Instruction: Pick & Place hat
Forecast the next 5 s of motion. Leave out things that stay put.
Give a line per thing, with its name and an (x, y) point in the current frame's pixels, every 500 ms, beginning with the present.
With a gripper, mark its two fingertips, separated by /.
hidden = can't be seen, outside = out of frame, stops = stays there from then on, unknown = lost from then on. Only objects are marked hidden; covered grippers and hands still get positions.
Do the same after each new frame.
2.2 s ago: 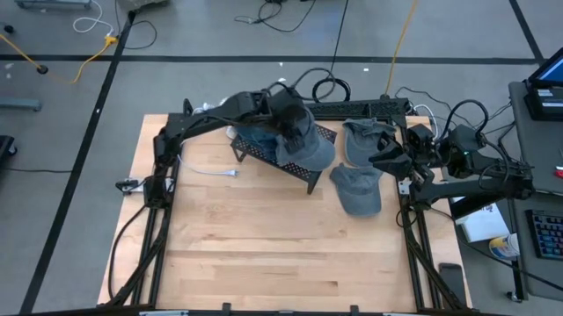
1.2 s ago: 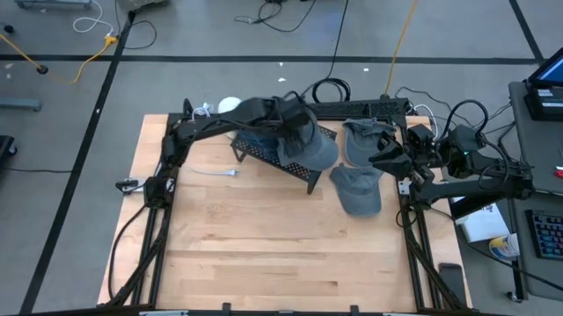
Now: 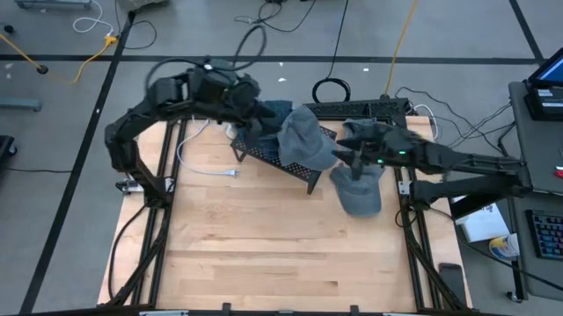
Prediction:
robot's left gripper: (276, 115)/(282, 128) (266, 121)/(269, 135) (264, 127)/(267, 140) stops
robot's right gripper: (332, 152)/(336, 143) (321, 150)/(327, 141) (309, 150)/(315, 141) (311, 152)/(317, 142) (317, 149)/(322, 139) (347, 171)/(351, 161) (359, 188)/(361, 176) (372, 206)/(375, 194) (374, 223)/(376, 212) (368, 226)/(369, 216) (367, 211)/(367, 203)

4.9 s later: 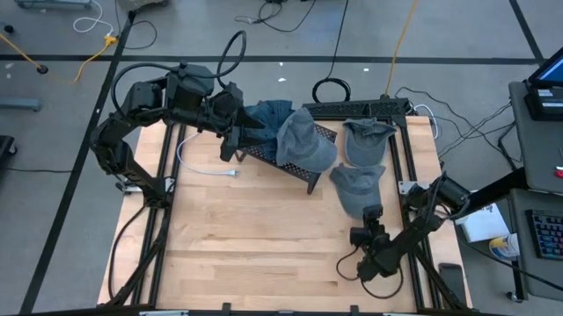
gray baseball cap: (358, 189) (356, 189) (352, 198) (342, 218) (326, 188) (309, 163) (292, 156) (278, 128) (274, 119) (272, 115) (270, 111)
robot's left gripper: (265, 126)/(267, 140) (263, 129)/(264, 143) (261, 128)/(264, 139) (261, 128)/(264, 139) (254, 137)/(255, 141) (237, 124)/(239, 127) (231, 123)/(232, 123) (229, 106)/(228, 104) (229, 90)/(227, 89) (235, 95)/(233, 96) (243, 95)/(240, 97)
robot's right gripper: (365, 216)/(365, 207) (365, 204)/(366, 202) (369, 203)/(369, 202) (365, 219)/(365, 219) (347, 189)/(346, 189) (344, 173)/(344, 173) (323, 166)/(323, 166) (311, 134)/(311, 134) (303, 123)/(303, 123) stops

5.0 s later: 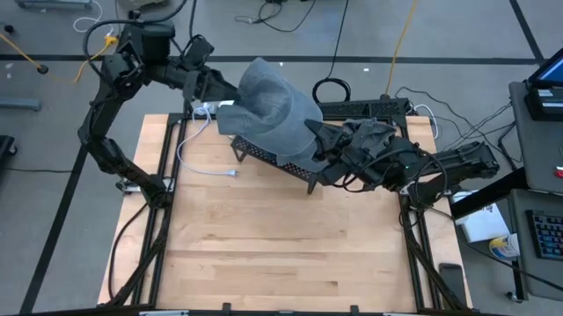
gray baseball cap: (270, 111) (269, 111) (265, 117) (264, 118) (240, 107) (237, 112) (263, 122) (295, 131) (309, 133) (307, 135) (307, 139)
robot's left gripper: (243, 95)/(240, 97) (241, 97)/(230, 97) (239, 97)/(230, 95) (235, 95)/(234, 95) (226, 80)/(225, 80) (225, 80)/(224, 80) (259, 87)/(258, 87) (296, 107)/(295, 107) (319, 109)/(319, 110) (317, 121)/(317, 121) (308, 118)/(308, 118)
robot's right gripper: (306, 120)/(306, 120) (305, 121)/(305, 121) (301, 127)/(301, 127) (301, 127)/(301, 127) (304, 148)/(310, 140) (316, 176)/(322, 166) (321, 205)/(321, 194) (327, 205)/(327, 194) (330, 212)/(329, 200) (338, 215)/(336, 202) (342, 222)/(340, 209)

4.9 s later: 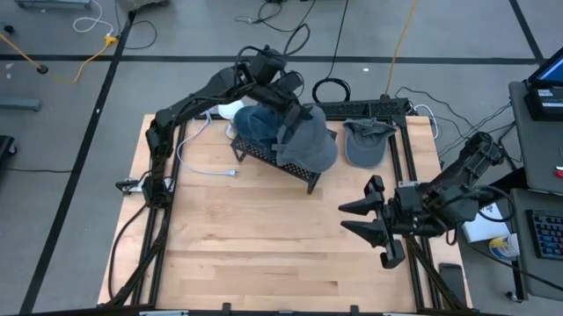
robot's left gripper: (311, 116)/(312, 117) (286, 119)/(287, 120) (285, 124)/(286, 125) (283, 116)/(292, 125) (276, 102)/(289, 113) (254, 93)/(265, 105) (238, 88)/(248, 101) (239, 94)/(247, 107) (236, 101)/(244, 115) stops
robot's right gripper: (341, 221)/(339, 208) (341, 220)/(339, 207) (341, 220)/(339, 207) (342, 219)/(340, 205) (344, 186)/(347, 175) (353, 168)/(366, 152) (337, 158)/(353, 143) (305, 202)/(310, 184) (316, 209)/(320, 194) (338, 208)/(344, 196) (348, 187)/(355, 178)

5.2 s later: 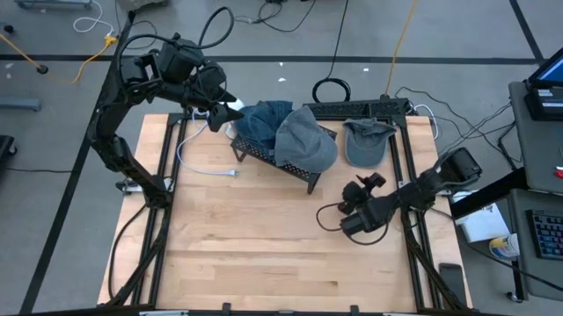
gray baseball cap: (368, 142) (368, 142) (368, 142) (368, 142) (366, 165) (359, 199) (345, 236) (333, 257) (324, 217) (314, 178) (304, 142)
robot's left gripper: (236, 101)/(244, 115) (237, 99)/(245, 114) (237, 100)/(244, 115) (237, 100)/(244, 115) (239, 98)/(245, 112) (238, 99)/(245, 113) (238, 115)/(243, 127) (234, 140)/(238, 151) (233, 161)/(231, 175) (223, 138)/(221, 156) (215, 118)/(213, 138)
robot's right gripper: (348, 182)/(357, 174) (343, 168)/(351, 161) (349, 154)/(357, 147) (352, 152)/(353, 152) (356, 178)/(356, 178) (356, 223)/(356, 223) (357, 249)/(357, 249) (356, 256)/(356, 256) (348, 228)/(348, 228) (347, 176)/(347, 176) (352, 146)/(352, 145)

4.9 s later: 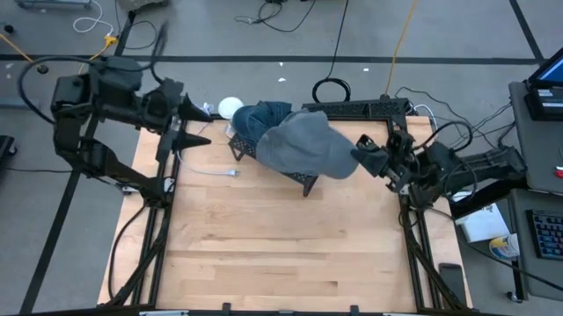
gray baseball cap: (306, 146) (297, 126) (291, 117) (292, 116) (290, 119) (273, 129) (257, 123) (263, 127) (289, 131) (297, 134) (299, 137)
robot's left gripper: (215, 122)/(212, 143) (229, 101)/(228, 121) (254, 101)/(255, 123) (255, 105)/(256, 120) (255, 118)/(255, 120) (253, 111)/(253, 112) (251, 98)/(250, 98) (258, 98)/(258, 98) (294, 105)/(294, 105) (311, 117)/(312, 116) (301, 118)/(302, 118)
robot's right gripper: (352, 152)/(351, 152) (344, 124)/(343, 124) (340, 113)/(339, 113) (341, 111)/(340, 111) (339, 113)/(338, 112) (334, 133)/(331, 125) (356, 141)/(355, 128) (358, 149)/(357, 137) (375, 153)/(372, 139) (383, 152)/(380, 138) (383, 152)/(380, 138)

